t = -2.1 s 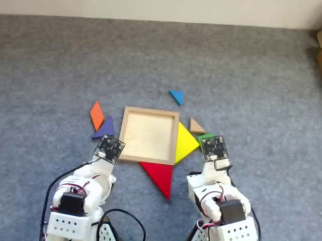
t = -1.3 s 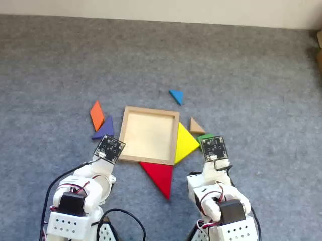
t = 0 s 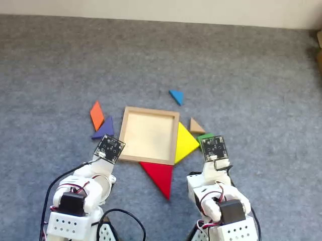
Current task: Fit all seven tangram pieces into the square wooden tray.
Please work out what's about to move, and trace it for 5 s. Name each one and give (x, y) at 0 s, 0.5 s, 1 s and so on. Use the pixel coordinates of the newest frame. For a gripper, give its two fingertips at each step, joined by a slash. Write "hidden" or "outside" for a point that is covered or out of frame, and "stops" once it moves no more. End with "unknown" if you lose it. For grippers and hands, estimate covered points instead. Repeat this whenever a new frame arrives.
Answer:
green square: (207, 142) (207, 142) hidden hidden hidden hidden (215, 143) (218, 143) stops
right gripper: (211, 174)/(216, 173) (230, 170)/(235, 170) (218, 154)/(223, 154) (205, 139)/(210, 138) (195, 132)/(203, 131) (189, 137)/(203, 136) (188, 140)/(205, 138) (186, 140)/(203, 138) (177, 143)/(195, 139) stops

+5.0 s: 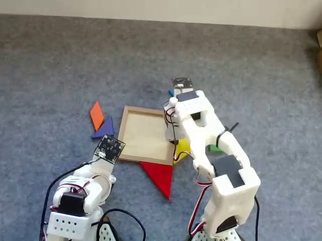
yellow large triangle: (184, 144) (184, 143) (184, 143) (182, 142) (170, 139) (157, 136) (153, 138) (151, 138) (144, 137) (141, 137) (149, 137)
square wooden tray: (148, 135) (147, 135) (146, 135) (146, 135) (146, 135) (146, 135) (146, 135) (146, 135) (146, 135) (147, 135) (155, 135)
right gripper: (175, 143)/(195, 140) (175, 144)/(195, 141) (174, 145)/(196, 142) (172, 145)/(194, 141) (162, 141)/(181, 137) (152, 136)/(168, 133) (147, 138)/(163, 133) (160, 134)/(175, 130) (152, 136)/(167, 131) (149, 138)/(163, 132) (162, 139)/(176, 133)

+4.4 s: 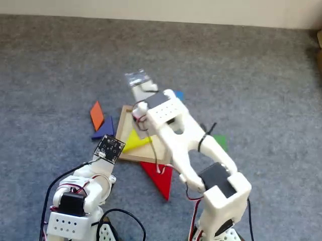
yellow large triangle: (139, 137) (147, 137) (155, 137) (156, 138) (152, 137) (144, 140) (141, 141) (138, 143) stops
square wooden tray: (146, 135) (154, 135) (162, 136) (166, 137) (165, 137) (157, 140) (156, 141) stops
right gripper: (146, 138)/(160, 132) (159, 139)/(173, 133) (172, 141)/(186, 135) (174, 144)/(187, 137) (166, 137)/(179, 131) (157, 140)/(171, 133) (156, 134)/(169, 128) (160, 132)/(173, 126) (182, 141)/(195, 135) (187, 144)/(200, 139) (165, 177)/(178, 170)

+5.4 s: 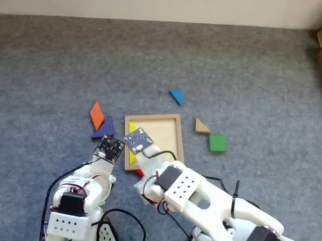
red large triangle: (158, 181) (158, 181) (158, 181) (158, 181) hidden hidden hidden hidden hidden hidden (189, 172)
square wooden tray: (154, 142) (154, 142) (154, 142) (154, 142) (154, 137) stops
right gripper: (153, 193)/(165, 184) (153, 194)/(165, 185) (156, 196)/(169, 187) (153, 193)/(168, 185) (166, 179)/(184, 173) (173, 176)/(191, 168) (176, 177)/(192, 166) (176, 177)/(192, 166) (178, 178)/(193, 166) (181, 180)/(195, 166) (183, 181)/(196, 168)

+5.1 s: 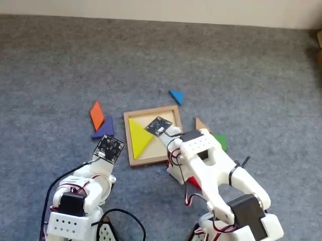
red large triangle: (189, 172) (195, 176) (195, 176) (195, 177) (195, 177) (194, 178) (193, 179) stops
right gripper: (183, 181)/(197, 168) (189, 181)/(203, 168) (188, 187)/(202, 172) (186, 193)/(202, 176) (186, 193)/(201, 177) (187, 191)/(201, 177) stops

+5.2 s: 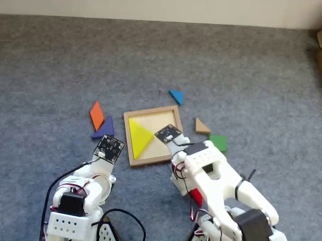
red large triangle: (194, 182) (194, 182) (194, 182) (193, 183) (189, 182) (191, 176) (194, 170) hidden hidden hidden (167, 148)
right gripper: (187, 190)/(201, 179) (187, 189)/(201, 179) (188, 189)/(201, 179) (186, 195)/(199, 183) (183, 199)/(196, 186) (184, 191)/(197, 178) (186, 180)/(199, 168) (183, 169)/(194, 157) (176, 158)/(184, 145) (169, 155)/(175, 142) (165, 157)/(171, 143)

